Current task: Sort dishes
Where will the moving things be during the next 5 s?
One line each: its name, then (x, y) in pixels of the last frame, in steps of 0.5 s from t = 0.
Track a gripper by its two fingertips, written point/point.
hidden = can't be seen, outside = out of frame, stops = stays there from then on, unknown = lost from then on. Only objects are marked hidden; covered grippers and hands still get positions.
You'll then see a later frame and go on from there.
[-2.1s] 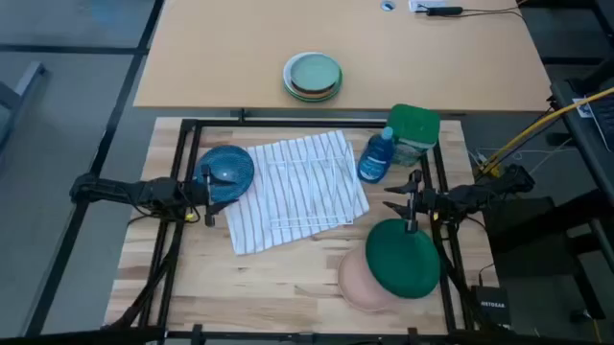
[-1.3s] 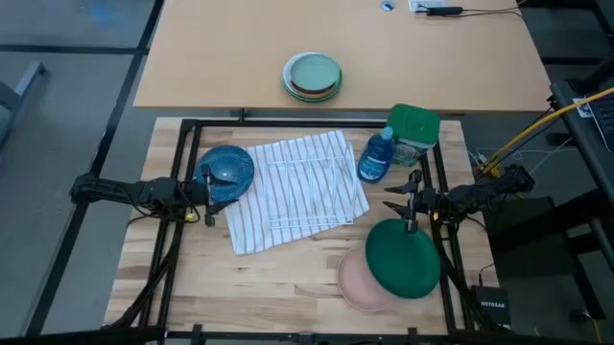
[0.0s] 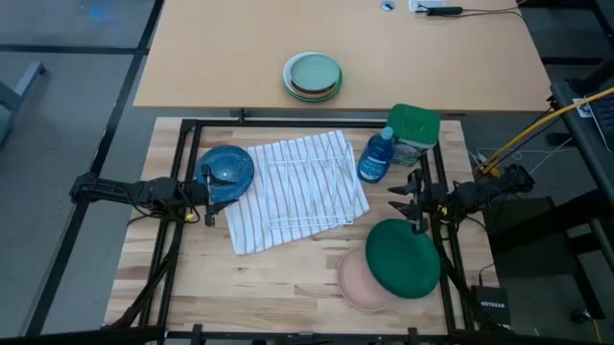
dark green plate: (403, 259) (403, 259) (403, 259) (403, 259) (403, 259) (403, 259) (403, 259) (379, 271) (372, 272) (352, 269) (329, 256)
light pink plate: (369, 278) (369, 278) (369, 278) (369, 278) (369, 278) (369, 278) (369, 278) (328, 293) (292, 296) stops
robot's left gripper: (237, 185)/(239, 199) (237, 185)/(239, 199) (237, 185)/(239, 199) (237, 185)/(239, 199) (237, 185)/(239, 199) (237, 185)/(239, 199) (237, 185)/(239, 199) (237, 185)/(239, 199) (237, 185)/(238, 198) (228, 172)/(224, 182) (228, 173)/(223, 181)
robot's right gripper: (390, 203)/(389, 191) (392, 194)/(391, 184) (379, 205)/(380, 195) (379, 229)/(380, 219) (379, 227)/(379, 216) (377, 228)/(376, 217) (375, 232)/(374, 223) (372, 233)/(372, 232) (366, 233)/(366, 233) (348, 227)/(348, 227) (331, 213)/(331, 213)

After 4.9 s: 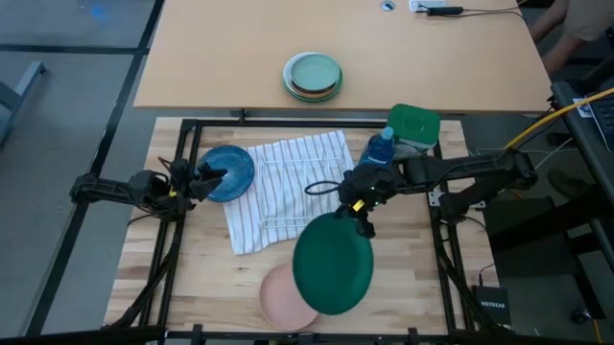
dark green plate: (333, 264) (313, 228) (292, 192) (277, 162) (264, 137) (256, 132) (250, 135) (245, 133) (240, 128) (243, 148) (247, 204)
robot's left gripper: (227, 172)/(223, 180) (225, 171)/(221, 182) (228, 178)/(224, 192) (218, 157)/(222, 171) (216, 149)/(223, 162) (211, 136)/(221, 146) (213, 131)/(221, 139) (216, 134)/(216, 134) (208, 130)/(209, 130) (212, 141)/(212, 142) (220, 171)/(220, 172)
robot's right gripper: (333, 217)/(333, 217) (318, 205)/(318, 205) (307, 168)/(307, 168) (317, 123)/(317, 123) (306, 113)/(306, 113) (296, 115)/(296, 115) (289, 121)/(289, 121) (286, 125)/(287, 124) (282, 132)/(288, 123) (301, 142)/(307, 130) (321, 141)/(327, 129)

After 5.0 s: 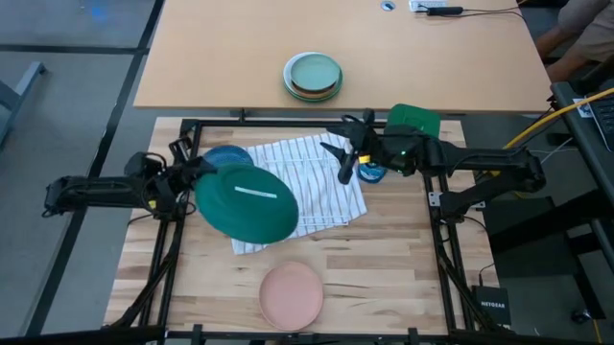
dark green plate: (247, 204) (272, 213) (292, 208) (320, 182) (323, 180) (325, 179) (331, 179) (336, 180) (338, 180) stops
robot's left gripper: (220, 171)/(220, 172) (250, 180)/(250, 181) (279, 176)/(279, 176) (309, 149)/(309, 149) (308, 139)/(308, 139) (321, 146)/(321, 146) (334, 150)/(333, 152) (341, 153)/(340, 156) (344, 148)/(340, 158) (342, 158)/(338, 168) (333, 159)/(328, 169)
robot's right gripper: (321, 141)/(327, 129) (329, 146)/(335, 133) (350, 147)/(355, 134) (351, 149)/(356, 136) (352, 150)/(357, 137) (352, 150)/(356, 137) (343, 159)/(347, 146) (340, 163)/(343, 151) stops

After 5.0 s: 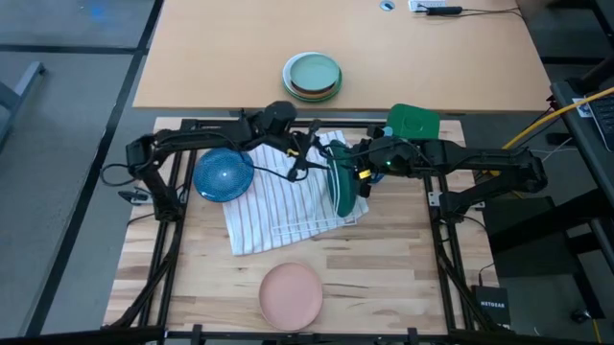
robot's left gripper: (333, 159)/(328, 169) (281, 175)/(278, 183) (240, 190)/(241, 198) (221, 201)/(225, 208) (231, 199)/(235, 206) (233, 194)/(238, 201) (232, 190)/(238, 196) (232, 192)/(236, 196) (240, 196)/(240, 196) (247, 201)/(247, 202) (244, 194)/(244, 194)

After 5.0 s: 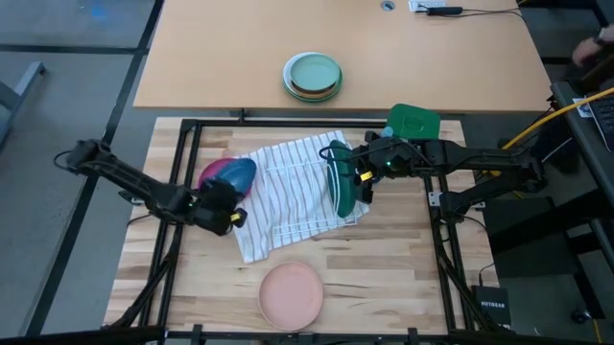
blue patterned plate: (233, 181) (233, 179) (232, 178) (234, 180) (231, 179) (232, 187) (240, 200) (239, 213) stops
robot's left gripper: (244, 194)/(244, 194) (236, 187)/(236, 187) (236, 188)/(236, 188) (237, 191)/(237, 191) (234, 190)/(234, 190) (238, 206)/(238, 206) (245, 224)/(245, 224) (241, 235)/(241, 235) (231, 248)/(231, 248) (203, 253)/(208, 256) (206, 234)/(216, 234)
robot's right gripper: (340, 174)/(343, 162) (339, 176)/(341, 163) (303, 179)/(302, 165) (268, 186)/(268, 173) (268, 219)/(266, 206) (286, 241)/(282, 229) stops

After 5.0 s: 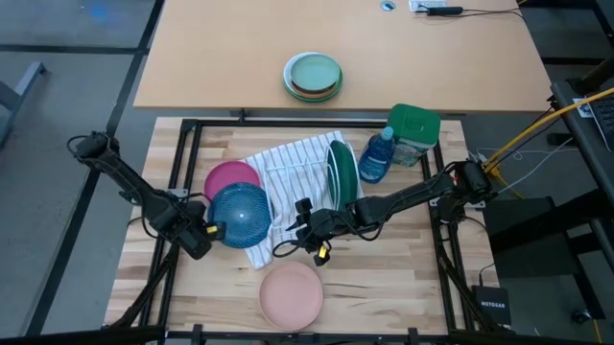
blue patterned plate: (240, 216) (241, 214) (246, 212) (252, 210) (256, 210) (253, 211) (242, 207) (236, 206) (243, 205) (269, 192) (298, 187)
robot's left gripper: (206, 234)/(216, 234) (216, 226)/(225, 226) (226, 219)/(234, 220) (231, 217)/(237, 219) (237, 219)/(237, 220) (234, 219)/(234, 219) (220, 208)/(220, 208) (213, 205)/(213, 205) (215, 204)/(216, 204) (243, 176)/(243, 176) (281, 165)/(281, 165)
robot's right gripper: (290, 243)/(286, 231) (290, 243)/(286, 231) (290, 243)/(286, 231) (290, 243)/(286, 231) (290, 243)/(286, 230) (290, 240)/(286, 228) (289, 233)/(286, 221) (292, 225)/(292, 211) (307, 215)/(308, 201) (324, 189)/(327, 175) (341, 169)/(346, 156)

